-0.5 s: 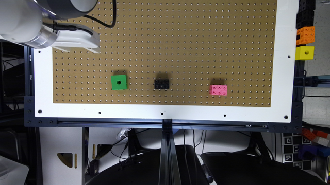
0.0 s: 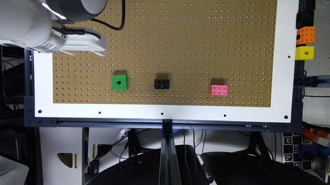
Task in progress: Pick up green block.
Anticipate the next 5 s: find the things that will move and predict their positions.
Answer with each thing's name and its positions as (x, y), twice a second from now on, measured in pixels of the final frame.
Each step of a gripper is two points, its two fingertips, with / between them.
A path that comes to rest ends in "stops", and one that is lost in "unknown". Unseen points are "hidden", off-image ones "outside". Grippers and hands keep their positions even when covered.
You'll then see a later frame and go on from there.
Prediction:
robot gripper: (75, 55)/(104, 56) (82, 61)/(111, 62) (89, 67)/(118, 68) (96, 72)/(124, 73) (102, 75)/(128, 76) (106, 77)/(131, 78) (106, 78)/(130, 79) (108, 79)/(132, 80) (111, 82)/(134, 83) (114, 83)/(128, 83) (113, 83)/(127, 83)

